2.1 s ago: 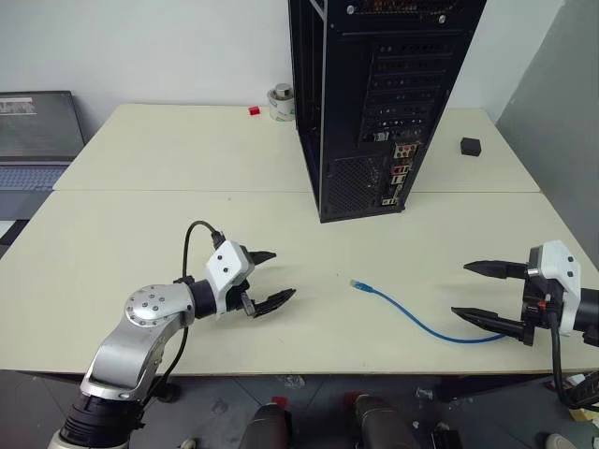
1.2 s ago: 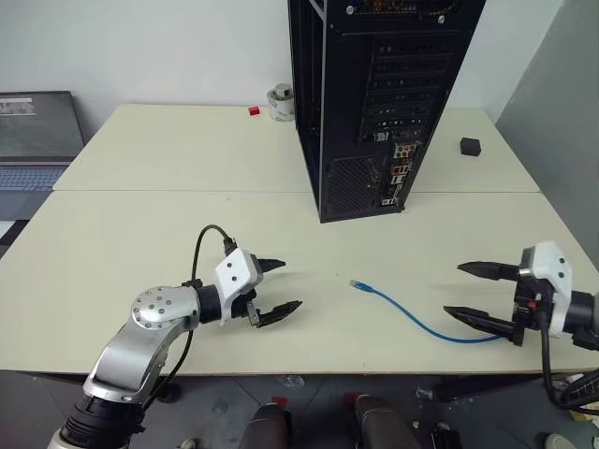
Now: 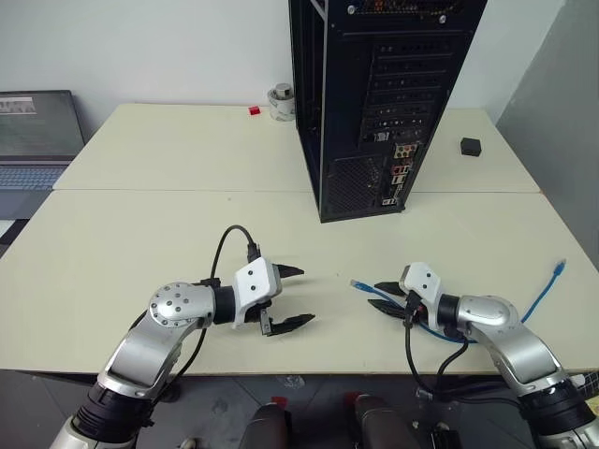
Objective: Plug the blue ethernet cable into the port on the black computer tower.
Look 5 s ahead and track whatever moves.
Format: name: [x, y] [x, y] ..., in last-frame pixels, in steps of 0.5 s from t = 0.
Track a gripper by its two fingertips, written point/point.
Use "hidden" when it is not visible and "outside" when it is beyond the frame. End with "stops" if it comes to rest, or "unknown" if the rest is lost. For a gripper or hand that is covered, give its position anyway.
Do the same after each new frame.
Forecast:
blue ethernet cable: [462, 318] [459, 310] [442, 304] [433, 306] [433, 306] [437, 300] [437, 297] [434, 294] [431, 296] [436, 294] [460, 281]
left gripper: [304, 272]/[315, 316] [308, 268]/[319, 310] [319, 282]/[324, 310] [325, 296]/[326, 304] [325, 292]/[326, 301] [331, 274]/[331, 285] [331, 269]/[329, 280] [327, 265]/[324, 276] [325, 267]/[323, 279] [324, 258]/[327, 278] [320, 227]/[336, 249]
right gripper: [373, 285]/[368, 300] [365, 287]/[365, 292] [347, 290]/[347, 296] [339, 297]/[339, 303] [338, 290]/[337, 304] [346, 262]/[342, 293] [339, 265]/[333, 295] [332, 269]/[327, 289] [332, 271]/[329, 279] [340, 265]/[337, 272] [379, 228]/[377, 235]

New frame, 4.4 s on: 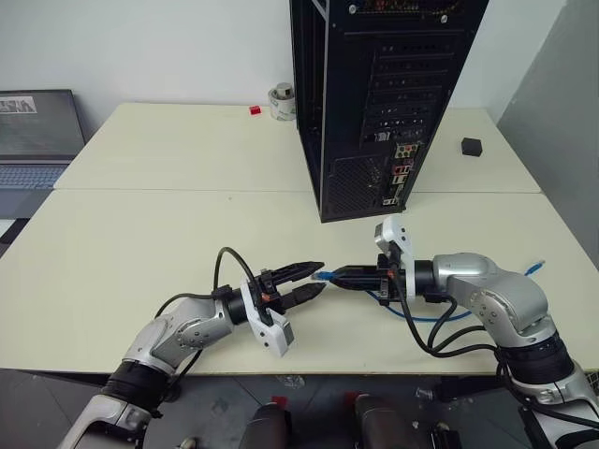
blue ethernet cable: [431, 297] [455, 284] [480, 271] [475, 260] [478, 261] [477, 260] [477, 260] [475, 259] [474, 259] [473, 258] [468, 256]
left gripper: [325, 264]/[326, 284] [321, 233]/[335, 255] [316, 202]/[343, 225] [329, 198]/[358, 219] [332, 195]/[362, 215] stops
right gripper: [332, 272]/[329, 280] [372, 236]/[369, 242] [411, 199]/[408, 205] [404, 182]/[401, 187] [408, 180]/[405, 184] [406, 177]/[403, 181] [405, 176]/[403, 181] [404, 175]/[402, 180] [402, 175]/[400, 180] [402, 172]/[400, 177] [400, 169]/[397, 174]

